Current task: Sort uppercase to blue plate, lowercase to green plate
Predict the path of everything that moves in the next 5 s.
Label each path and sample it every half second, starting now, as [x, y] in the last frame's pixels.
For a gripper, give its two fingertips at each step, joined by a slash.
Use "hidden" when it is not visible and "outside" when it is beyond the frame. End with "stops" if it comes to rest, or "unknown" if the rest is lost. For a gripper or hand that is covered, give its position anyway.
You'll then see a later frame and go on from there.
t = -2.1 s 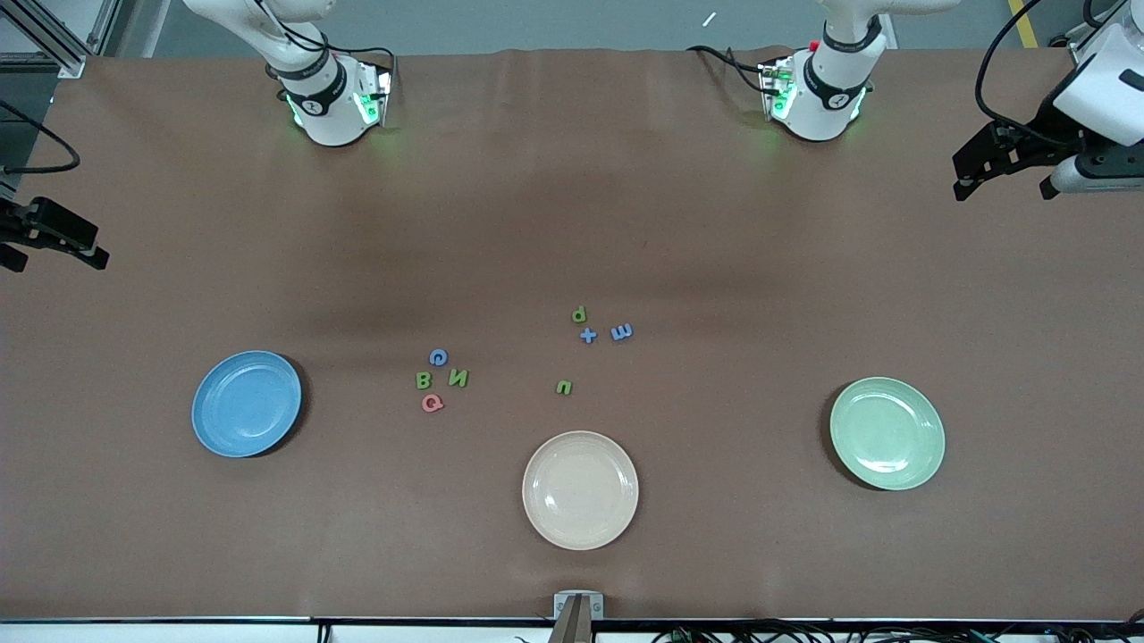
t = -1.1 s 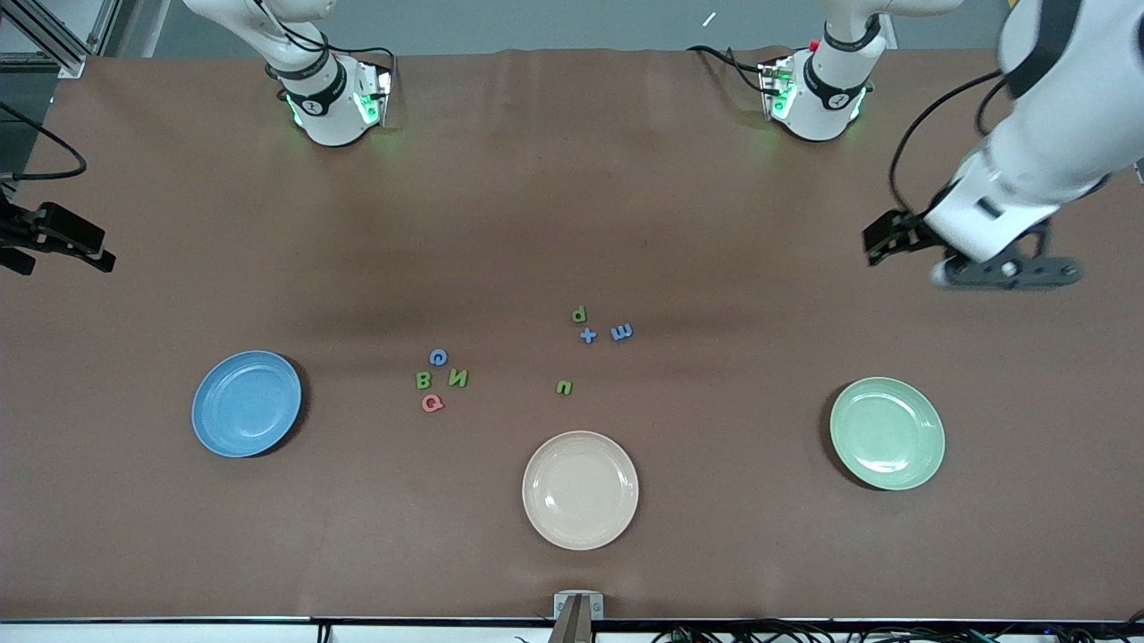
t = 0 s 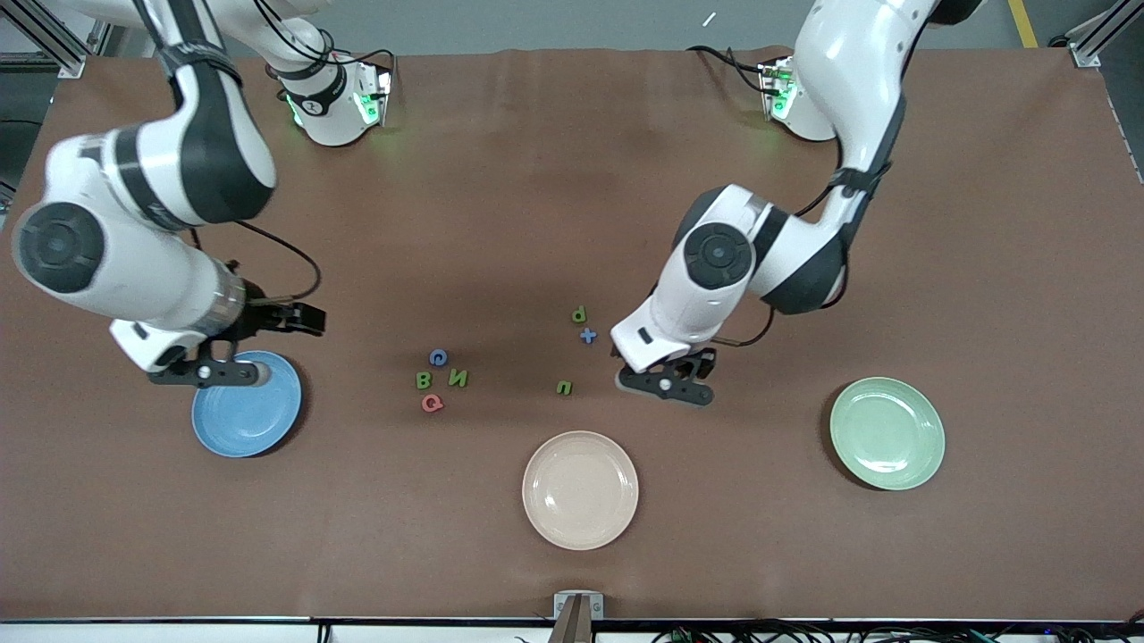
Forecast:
robot's left gripper: [624, 367]/[672, 378] [568, 379]/[604, 386] [563, 382]/[592, 388] [554, 387]/[582, 393] [549, 388]/[577, 394] [550, 389]/[574, 394] [554, 390]/[573, 395] [561, 394]/[573, 397] [610, 396]/[625, 397] [721, 411]/[736, 410] [813, 425]/[828, 423]
robot's right gripper: [261, 329]/[322, 330] [345, 339]/[400, 348] [393, 340]/[442, 353] [439, 344]/[483, 357] [443, 367]/[487, 376] [451, 374]/[488, 379] [453, 379]/[476, 382] [456, 381]/[471, 383] [381, 394]/[397, 396] [278, 404]/[296, 403] [233, 399]/[253, 397]

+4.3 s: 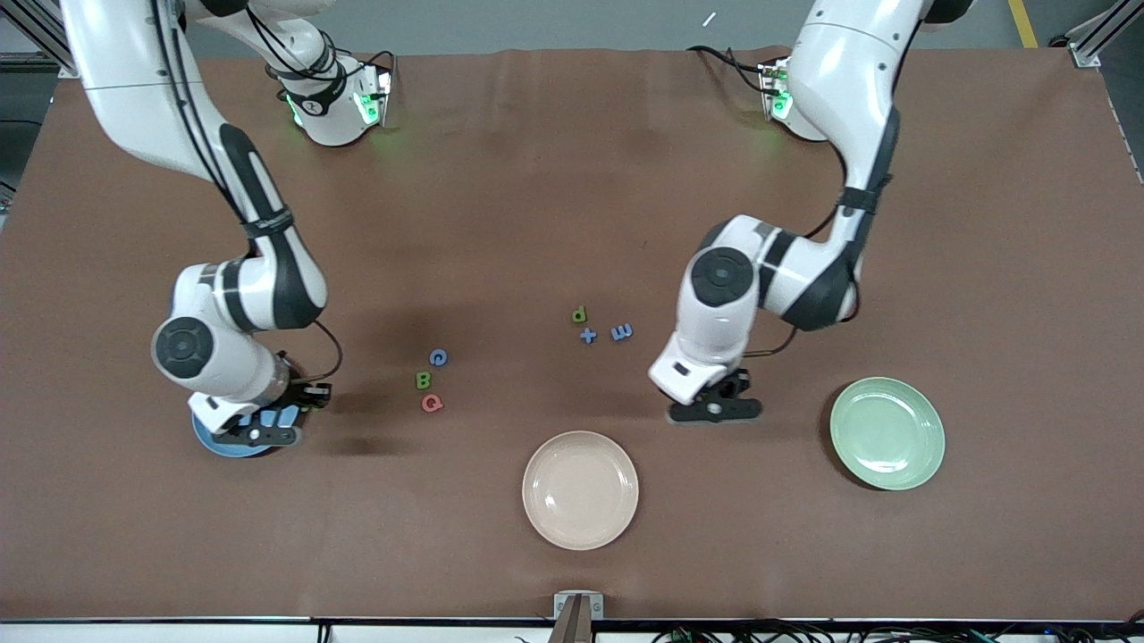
robot's left gripper: [690, 406]/[705, 405] [787, 422]/[802, 420] [852, 431]/[867, 430] [878, 434]/[905, 433] [804, 417]/[855, 419] [677, 374]/[723, 363] [603, 336]/[644, 318] [596, 336]/[635, 318] [598, 338]/[636, 322] [605, 340]/[637, 327] [612, 341]/[630, 333]
robot's right gripper: [303, 403]/[320, 403] [241, 401]/[258, 400] [239, 400]/[275, 396] [314, 381]/[354, 385] [378, 383]/[418, 384] [403, 384]/[437, 384] [413, 383]/[439, 383] [418, 385]/[431, 385] [390, 395]/[402, 394] [299, 419]/[312, 416] [253, 420]/[269, 416]

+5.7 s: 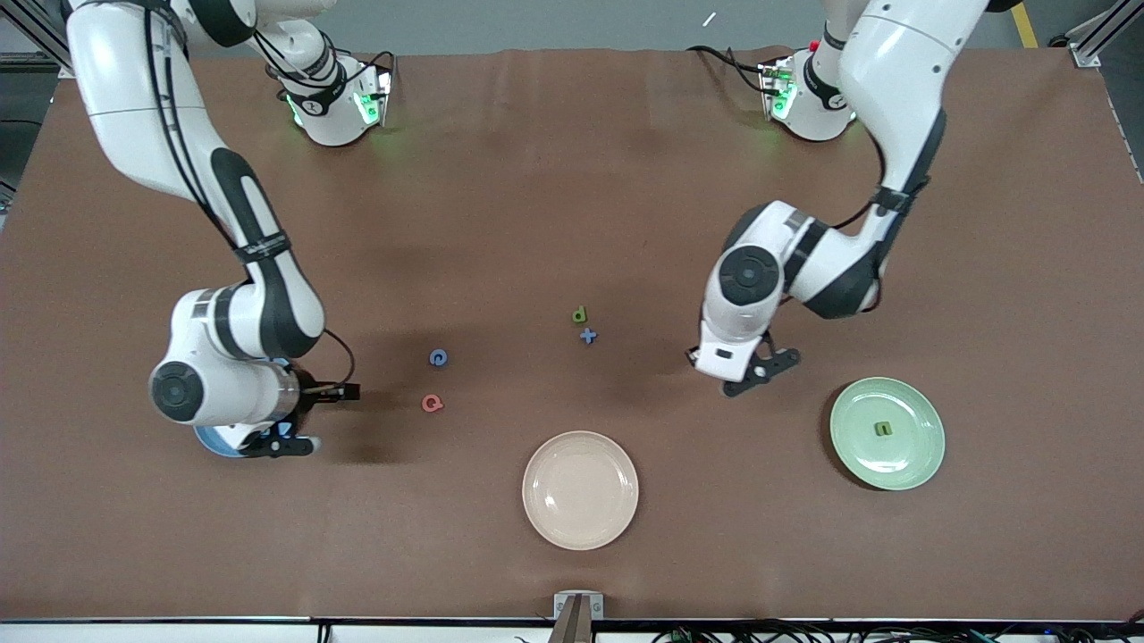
blue letter G: [438, 357] hidden hidden [438, 357] [437, 358] [407, 367] [339, 385] [271, 403] hidden [250, 409] [250, 409]
robot's left gripper: [711, 361]/[730, 351] [813, 383]/[834, 377] [854, 394]/[876, 391] [879, 413]/[901, 412] [863, 418]/[901, 416] [775, 391]/[825, 377] [661, 365]/[701, 337] [602, 356]/[633, 323] [580, 356]/[606, 324] [577, 350]/[597, 327] [580, 343]/[589, 333]
robot's right gripper: [317, 394]/[355, 393] [398, 363]/[436, 363] [426, 352]/[462, 352] [430, 354]/[459, 354] [435, 355]/[450, 355] [401, 370]/[416, 369] [261, 401]/[278, 397] [211, 402]/[232, 395] [241, 403]/[287, 395] [349, 390]/[395, 399] [411, 395]/[452, 411]

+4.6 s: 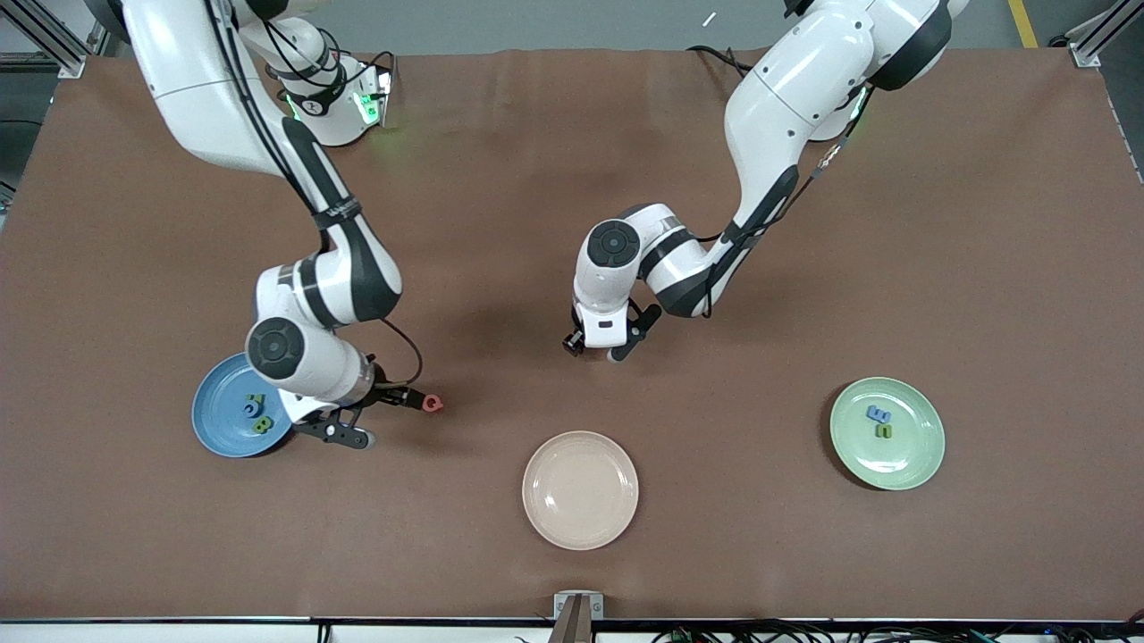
red letter Q: [431, 402] [431, 402] [431, 402] hidden hidden hidden hidden [275, 423] stops
robot's left gripper: [577, 350]/[595, 328] [583, 344]/[591, 335] [612, 359]/[621, 350] [706, 385]/[718, 376] [798, 403]/[811, 396] [890, 404]/[905, 400] [896, 414]/[910, 412] [865, 415]/[908, 410] [738, 379]/[787, 365] [628, 339]/[672, 321] [585, 331]/[618, 317]
robot's right gripper: [371, 391]/[416, 403] [419, 395]/[458, 411] [424, 401]/[448, 411] [408, 405]/[427, 411] [271, 427]/[292, 427] [249, 423]/[272, 420] [216, 430]/[264, 422] [157, 396]/[215, 387] [60, 288]/[130, 280] [70, 268]/[139, 263] [79, 250]/[148, 244]

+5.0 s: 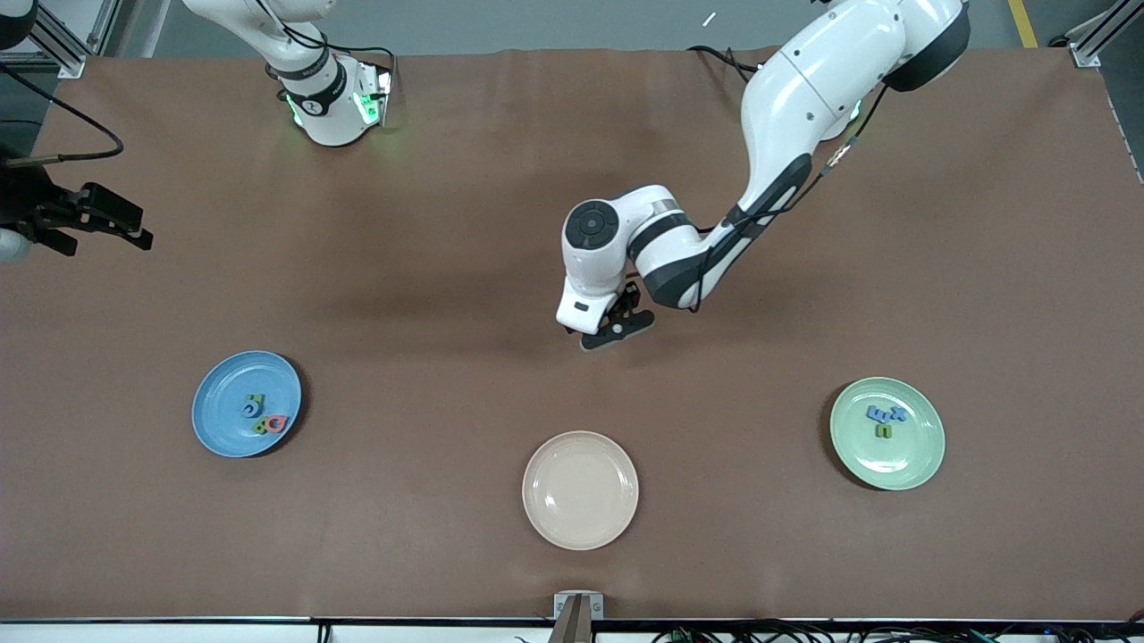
robot's left gripper: [583, 330]/[616, 316] [567, 322]/[597, 312] [568, 320]/[593, 311] [576, 324]/[588, 319] [630, 365]/[642, 359] [724, 415]/[738, 410] [803, 429]/[817, 425] [845, 434]/[861, 431] [889, 435]/[905, 435] [890, 442]/[939, 446] [928, 428]/[999, 435]
robot's right gripper: [79, 249]/[148, 243] [35, 245]/[121, 237] [20, 242]/[97, 237] [29, 245]/[105, 240] stops

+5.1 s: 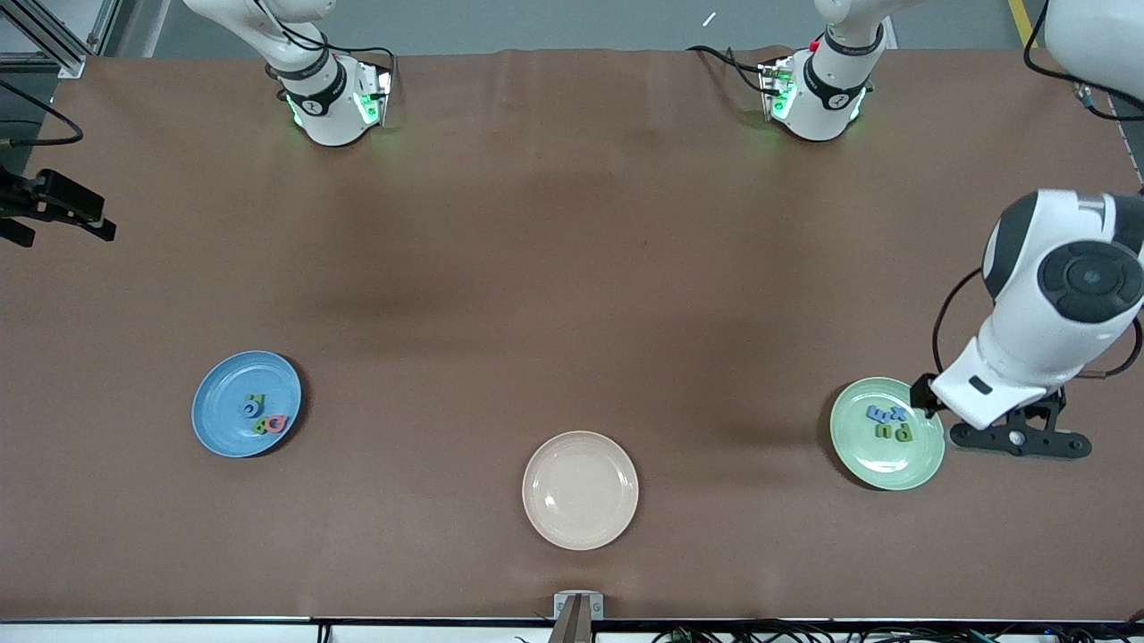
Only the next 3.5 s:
robot's left gripper: [931, 415]/[1005, 421] [926, 340]/[1002, 340] [921, 304]/[998, 305] [940, 273]/[1022, 271] [977, 231]/[1057, 231] [983, 217]/[1064, 217] [965, 215]/[1045, 218] [952, 213]/[1032, 217]

